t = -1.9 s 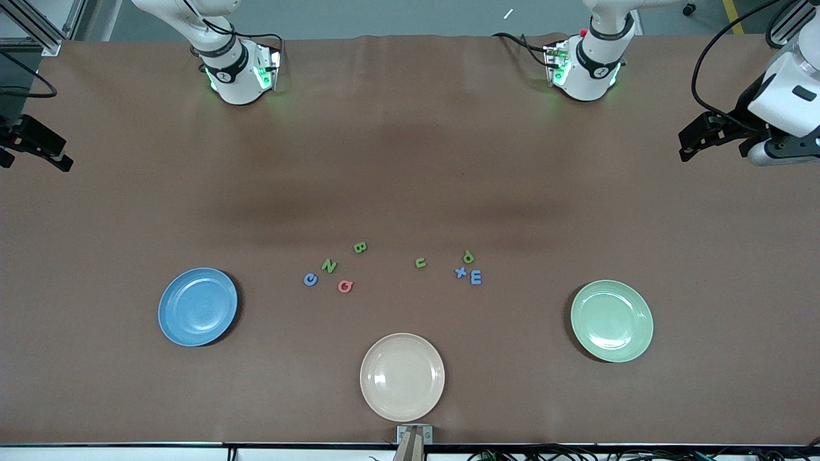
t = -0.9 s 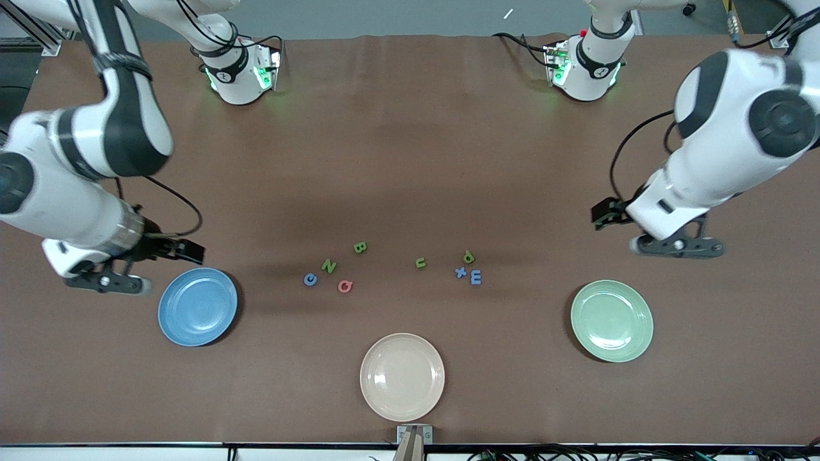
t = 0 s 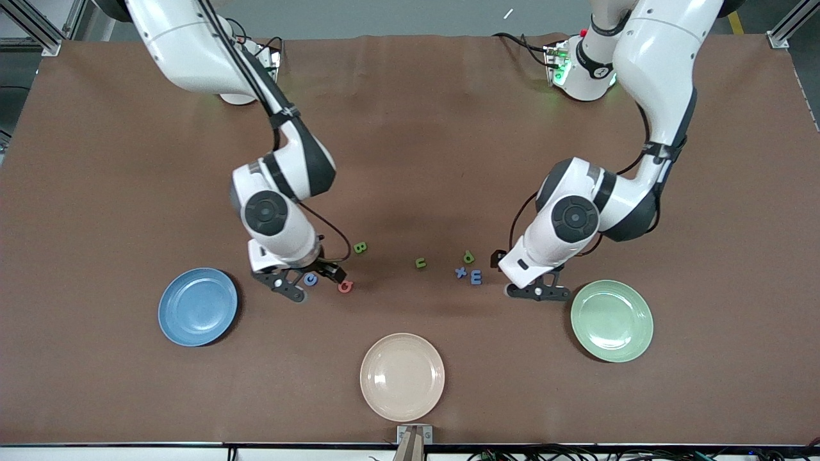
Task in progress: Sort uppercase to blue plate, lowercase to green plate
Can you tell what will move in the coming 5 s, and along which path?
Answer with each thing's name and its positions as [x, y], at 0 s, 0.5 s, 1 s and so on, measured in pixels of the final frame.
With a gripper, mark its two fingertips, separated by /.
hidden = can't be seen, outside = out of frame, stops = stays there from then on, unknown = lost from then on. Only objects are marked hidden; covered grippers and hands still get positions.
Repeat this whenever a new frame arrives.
green letter B: [360, 247] [360, 247] [360, 247] [359, 249] [357, 250] [297, 274] hidden [197, 297] hidden [197, 297] [197, 297]
blue letter m: [475, 277] hidden hidden hidden hidden hidden hidden hidden hidden hidden [583, 329]
robot's left gripper: [501, 268]/[536, 270] [476, 274]/[504, 275] [470, 276]/[494, 277] [466, 277]/[486, 277] [469, 280]/[489, 280] [473, 281]/[487, 281] [482, 287]/[492, 287] [546, 319]/[557, 319] [593, 327]/[604, 327] [586, 328]/[613, 326] [522, 314]/[558, 310]
robot's right gripper: [303, 261]/[334, 278] [343, 244]/[370, 260] [348, 238]/[373, 253] [359, 243]/[367, 248] [350, 243]/[358, 248] [287, 270]/[296, 273] [216, 287]/[226, 289] [189, 293]/[201, 295] [219, 291]/[249, 298] [284, 279]/[314, 290] [299, 276]/[325, 286]

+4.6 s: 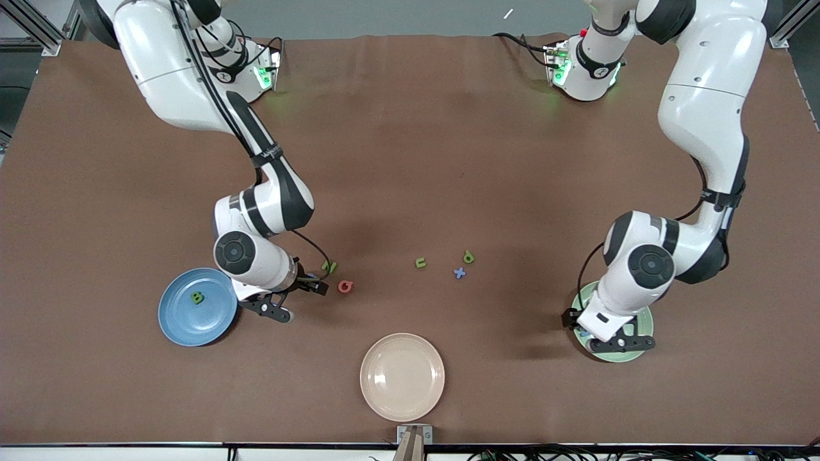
blue letter G: [310, 279] [310, 279] [308, 281] hidden hidden hidden [206, 310] hidden hidden [206, 310] [206, 310]
robot's left gripper: [572, 326]/[605, 323] [509, 308]/[544, 302] [474, 279]/[502, 266] [468, 269]/[490, 257] [464, 264]/[482, 252] [466, 262]/[477, 254] [480, 268]/[488, 263] [536, 302]/[545, 296] [595, 318]/[605, 313] [609, 315]/[618, 311] [588, 318]/[618, 307]
robot's right gripper: [292, 279]/[321, 289] [299, 275]/[325, 285] [303, 275]/[319, 281] [302, 276]/[313, 280] [249, 289]/[261, 293] [191, 304]/[203, 307] [189, 305]/[212, 310] [230, 291]/[259, 301] [301, 270]/[328, 281] [317, 260]/[342, 269] [327, 260]/[341, 264]

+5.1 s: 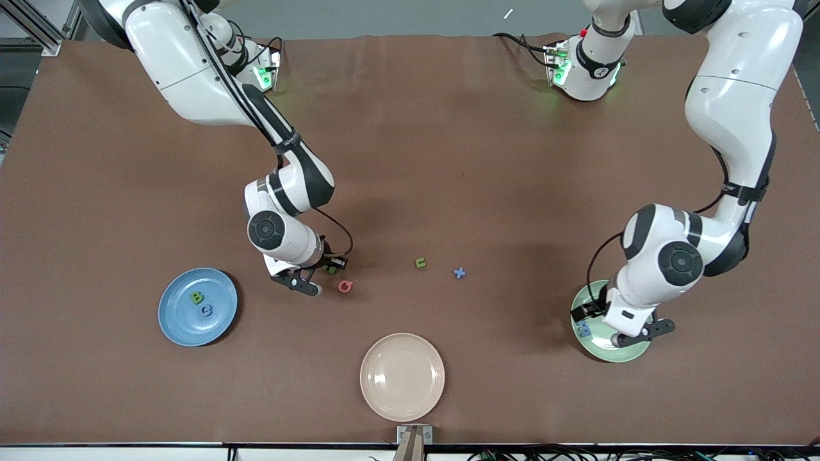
green letter N: [329, 268] hidden [238, 292] [218, 299] [220, 305] hidden [222, 305] stops
robot's left gripper: [578, 317]/[610, 306] [514, 300]/[539, 289] [466, 286]/[488, 277] [452, 283]/[471, 274] [452, 283]/[470, 274] [452, 280]/[468, 271] [458, 277]/[466, 273] [488, 299]/[496, 293] [552, 318]/[560, 312] [605, 324]/[614, 319] [602, 324]/[621, 312]
robot's right gripper: [328, 260]/[340, 264] [317, 264]/[327, 269] [252, 282]/[264, 285] [200, 294]/[212, 297] [204, 296]/[223, 299] [231, 298]/[253, 303] [300, 283]/[322, 292] [331, 285]/[351, 295] [339, 282]/[359, 291] [342, 285]/[353, 290] [298, 300]/[310, 305]

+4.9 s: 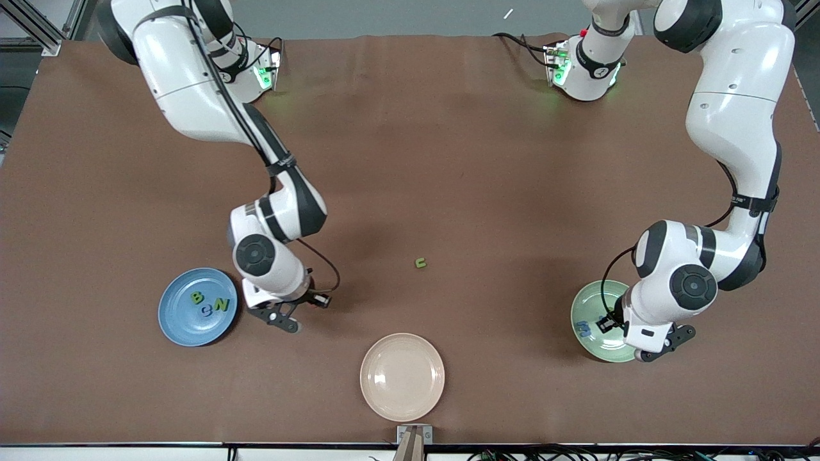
red letter Q: hidden hidden [214, 314] hidden hidden hidden [187, 321] stops
robot's left gripper: [604, 323]/[619, 313] [564, 323]/[594, 306] [497, 304]/[527, 287] [456, 283]/[486, 267] [428, 273]/[454, 263] [417, 267]/[440, 260] [412, 264]/[431, 259] [414, 264]/[429, 260] [417, 264]/[426, 262] [440, 284]/[450, 281] [488, 306]/[497, 301]
robot's right gripper: [308, 298]/[319, 303] [254, 304]/[267, 308] [203, 313]/[217, 314] [158, 319]/[172, 318] [161, 319]/[178, 318] [159, 320]/[178, 319] [118, 296]/[144, 295] [93, 239]/[128, 240] [67, 200]/[115, 200] [49, 186]/[103, 186] [42, 178]/[96, 180]

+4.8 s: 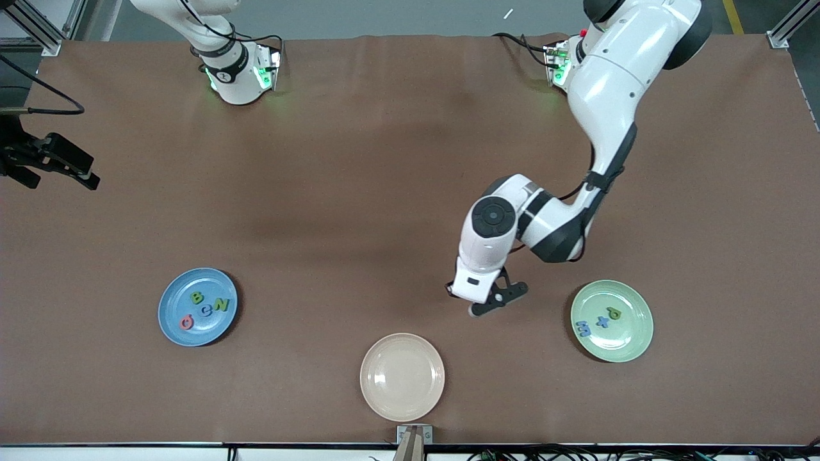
robot's left gripper: [464, 294]/[474, 289] [522, 319]/[531, 314] [589, 329]/[599, 324] [598, 308]/[608, 304] [593, 304]/[609, 298] [605, 312]/[642, 301] [664, 301]/[710, 291] [681, 272]/[731, 260] [681, 258]/[731, 245] [683, 248]/[733, 234] [682, 242]/[733, 228]
robot's right gripper: [41, 184]/[96, 185] [43, 175]/[97, 177] [39, 174]/[93, 176] [18, 163]/[74, 166] stops

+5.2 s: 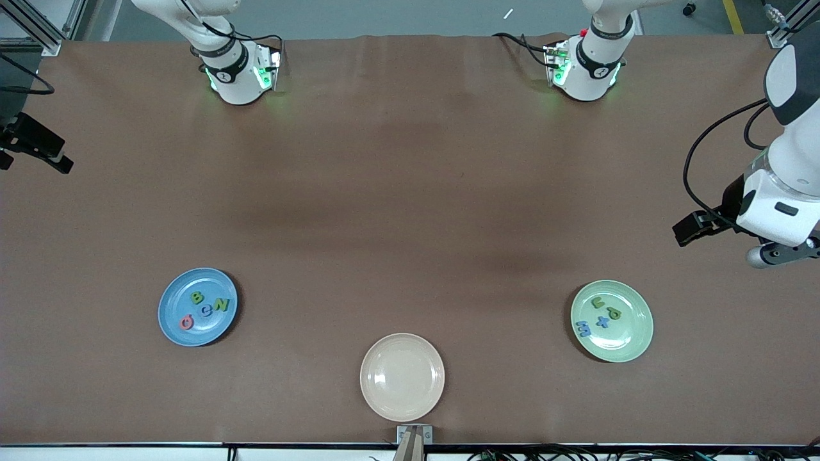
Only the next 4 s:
robot's left gripper: [682, 242]/[732, 228] [682, 241]/[732, 227] [685, 237]/[736, 223] [677, 215]/[732, 206] [692, 180]/[746, 174] [686, 165]/[740, 161] [672, 151]/[725, 148] [689, 149]/[743, 145] [687, 147]/[742, 145]

